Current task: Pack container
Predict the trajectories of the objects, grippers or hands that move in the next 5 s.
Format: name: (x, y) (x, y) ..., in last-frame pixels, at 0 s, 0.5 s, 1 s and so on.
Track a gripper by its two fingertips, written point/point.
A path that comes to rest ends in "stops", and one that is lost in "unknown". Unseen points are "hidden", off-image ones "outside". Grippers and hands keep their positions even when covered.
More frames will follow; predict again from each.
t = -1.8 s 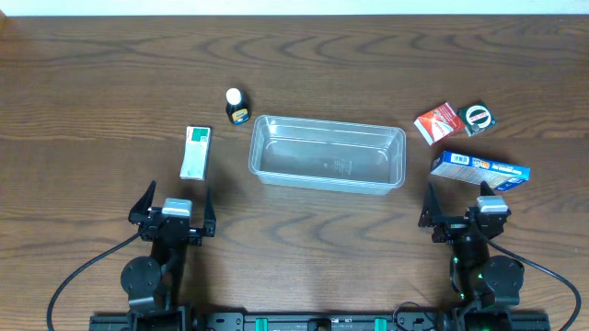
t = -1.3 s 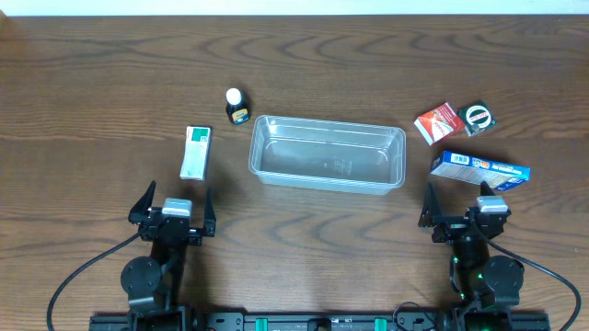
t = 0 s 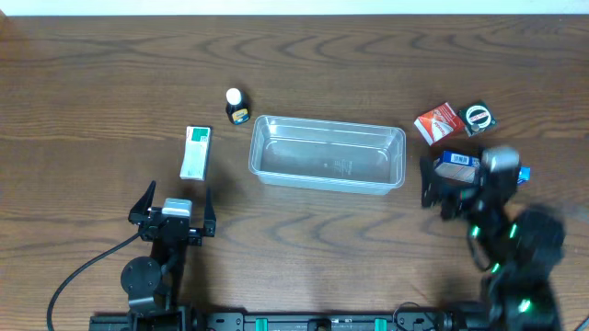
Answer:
blue and white carton: (480, 171) (480, 171) (480, 171) (479, 171) (474, 173) (468, 174) (443, 155) (405, 123) (355, 145) (359, 149) (358, 152)
robot's right gripper: (424, 157)/(475, 146) (399, 99)/(438, 91) (463, 124)/(493, 165) (487, 152)/(499, 194) (478, 155)/(486, 180) (473, 166)/(475, 170) (472, 143)/(474, 144) (415, 124)/(416, 124) (360, 145)/(360, 145) stops

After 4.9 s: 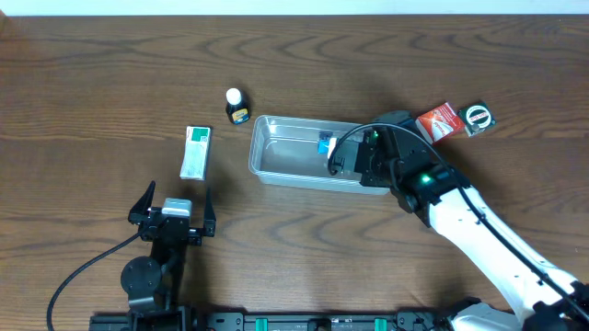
blue and white carton: (359, 152) (357, 153) (355, 154) (354, 153) (354, 152) (354, 153) (352, 157) (351, 165) stops
robot's right gripper: (360, 147)/(360, 147) (357, 148)/(357, 148) (356, 150)/(356, 150) (354, 149)/(355, 145) (353, 151)/(355, 142) (353, 154)/(355, 140) (340, 155)/(346, 134) (325, 153)/(348, 110) (297, 179)/(320, 141) (295, 160)/(306, 150) (302, 144)/(315, 140)

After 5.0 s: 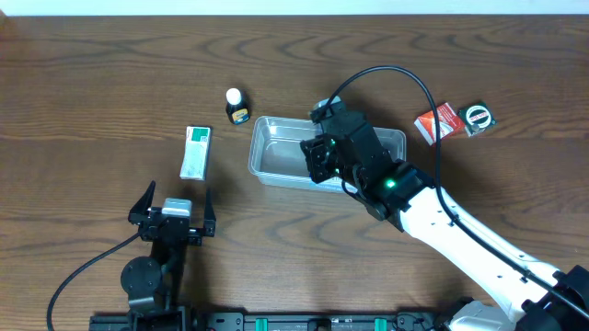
red and white box: (439, 123) (439, 123) (439, 123) (439, 123) (439, 123) (439, 123) (439, 123) (439, 124) (437, 126) (426, 105) (383, 80)
robot's right gripper: (302, 144)/(315, 140) (332, 139)/(364, 137) (422, 123)/(464, 141) (428, 130)/(469, 150) (447, 96)/(492, 121) (430, 108)/(467, 133) (424, 104)/(455, 131) (428, 113)/(451, 134) (432, 122)/(448, 135) (411, 104)/(428, 114) (376, 70)/(391, 78)

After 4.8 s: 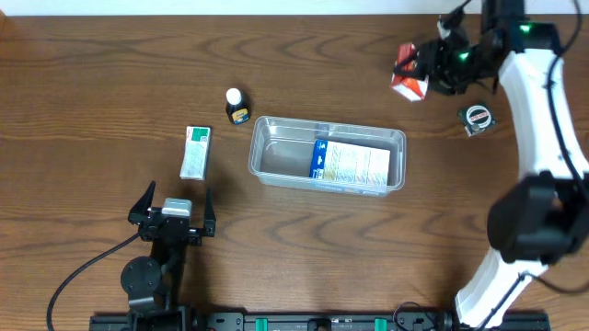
red and white box: (410, 73) (345, 96) (302, 132) (296, 149) (296, 154) (294, 157) stops
robot's right gripper: (398, 69)/(412, 79) (323, 97)/(343, 100) (289, 135)/(309, 141) (284, 142)/(305, 148) (289, 147)/(309, 154) (285, 155)/(304, 161) (284, 155)/(304, 161) (283, 156)/(303, 162) (280, 155)/(305, 163) (279, 155)/(307, 163) (277, 148)/(305, 151)

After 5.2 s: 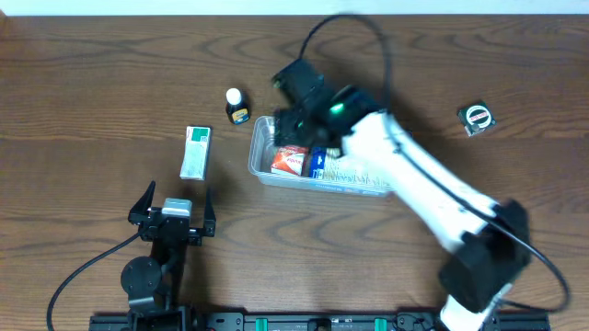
dark green box with white ring logo: (477, 118) (477, 118) (477, 118) (477, 118) (475, 115) (473, 111) (471, 110) (467, 110) (452, 80) (359, 80) (297, 114)
robot's right gripper: (281, 130)/(313, 133) (439, 83)/(469, 102) (479, 105)/(503, 127) (483, 107)/(503, 129) (472, 111)/(492, 135) (464, 97)/(485, 121) (461, 96)/(483, 120) (463, 103)/(478, 119) (446, 66)/(460, 83) (342, 70)/(358, 80) (272, 130)/(298, 131)

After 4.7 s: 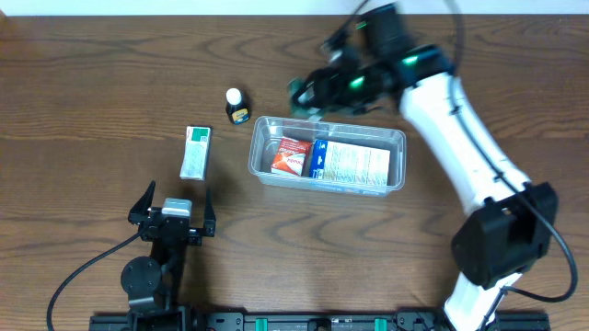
dark green box with white ring logo: (306, 98) (290, 125) (283, 145) (287, 153) (289, 154) stops
robot's left gripper: (157, 175)/(210, 185) (157, 175)/(210, 185) (157, 175)/(210, 185) (157, 175)/(210, 185) (157, 175)/(210, 185) (157, 175)/(210, 185) (157, 175)/(210, 185) (157, 175)/(210, 185) (157, 175)/(210, 185) (167, 177)/(217, 188) (165, 150)/(214, 154)
robot's right gripper: (292, 103)/(313, 108) (268, 137)/(296, 138) (275, 151)/(302, 154) (278, 150)/(304, 155) (280, 152)/(307, 158) (278, 151)/(310, 159) (279, 148)/(312, 154) (345, 100)/(391, 119) (410, 96)/(452, 121) (454, 88)/(490, 122) (492, 90)/(523, 129)

